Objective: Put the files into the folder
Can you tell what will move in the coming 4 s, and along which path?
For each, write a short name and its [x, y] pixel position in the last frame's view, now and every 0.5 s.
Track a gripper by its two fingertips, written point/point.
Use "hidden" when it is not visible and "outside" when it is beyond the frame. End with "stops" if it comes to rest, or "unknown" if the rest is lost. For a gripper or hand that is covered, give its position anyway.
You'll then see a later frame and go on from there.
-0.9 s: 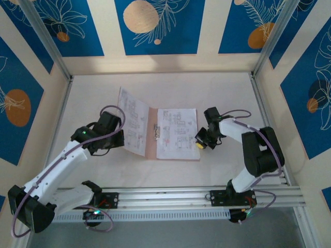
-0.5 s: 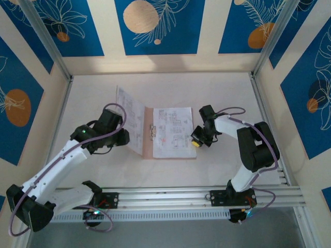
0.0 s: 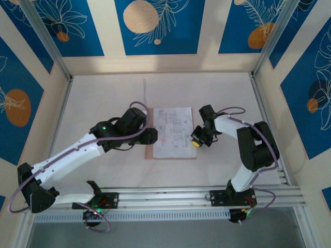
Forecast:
robot's left gripper: [146, 135]/[155, 136] [175, 142]/[183, 143] [181, 146]/[190, 145] [174, 139]/[186, 137] [120, 126]/[138, 121] [93, 130]/[112, 130] [93, 121]/[112, 121] [95, 121]/[114, 121] [95, 118]/[113, 118]
robot's right gripper: [194, 144]/[195, 144] [195, 144]/[195, 144] [198, 144]/[198, 144] [204, 131]/[207, 134] [216, 114]/[232, 124] [218, 122]/[235, 126] [217, 116]/[234, 119] [214, 118]/[230, 119] [210, 112]/[226, 112]

